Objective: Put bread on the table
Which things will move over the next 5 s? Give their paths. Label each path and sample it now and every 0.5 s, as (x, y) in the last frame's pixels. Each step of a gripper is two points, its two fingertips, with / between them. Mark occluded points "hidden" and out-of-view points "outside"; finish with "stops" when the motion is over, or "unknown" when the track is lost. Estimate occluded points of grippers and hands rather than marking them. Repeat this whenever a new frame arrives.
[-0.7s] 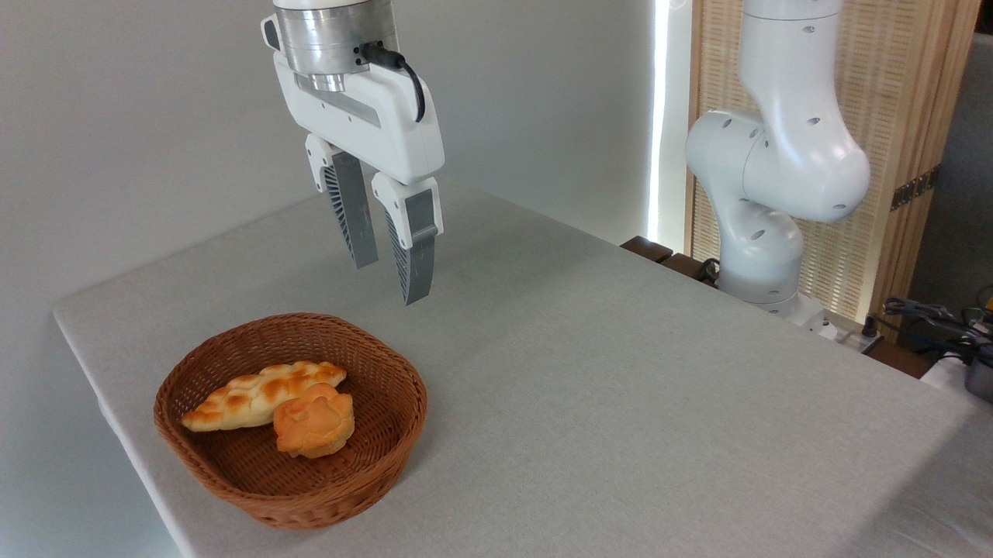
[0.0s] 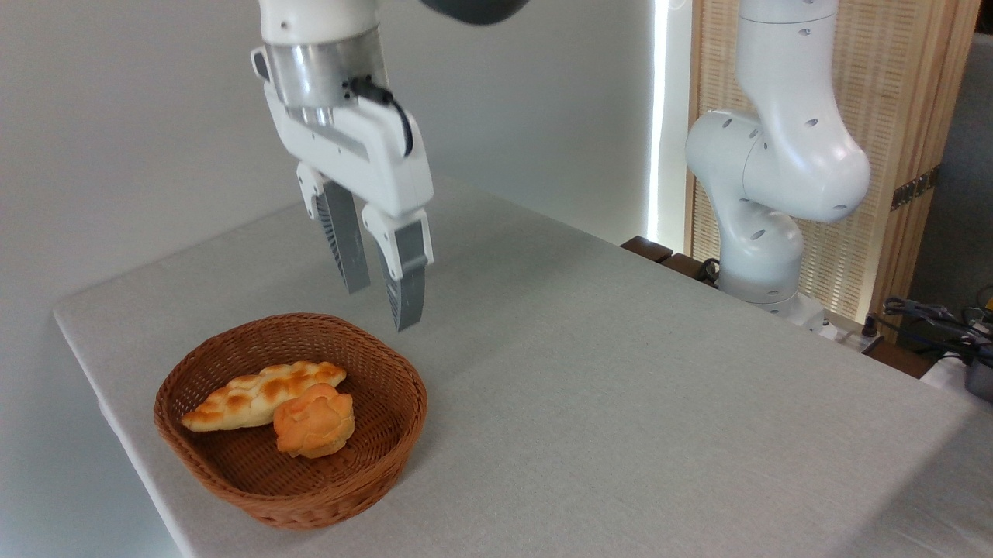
round orange bread bun: (313, 420) (313, 420) (313, 420) (314, 421) (315, 423) (316, 425) (318, 428) (308, 416) (353, 400) (436, 383) (507, 370)
robot gripper: (357, 291)/(407, 327) (337, 324)/(381, 363) (316, 357)/(355, 400) (307, 382)/(341, 426) (315, 394)/(344, 437) (320, 402)/(341, 432) (324, 409)/(337, 425) (313, 395)/(325, 410) (352, 372)/(365, 388) (425, 343)/(441, 361) (480, 318)/(503, 342)

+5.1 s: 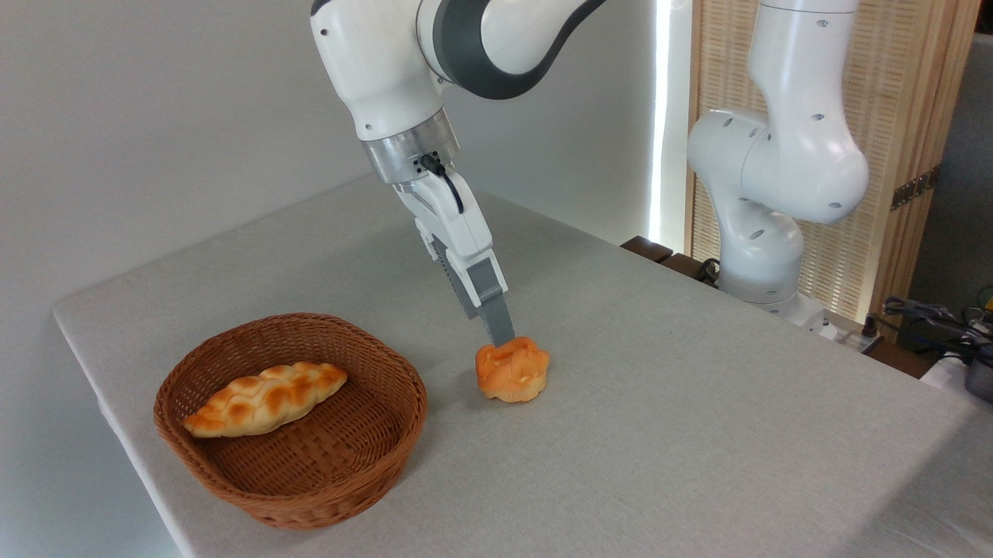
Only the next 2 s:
robot gripper: (478, 316)/(504, 344) (385, 265)/(431, 290) (358, 257)/(417, 288) (370, 259)/(429, 290) (380, 260)/(438, 291)

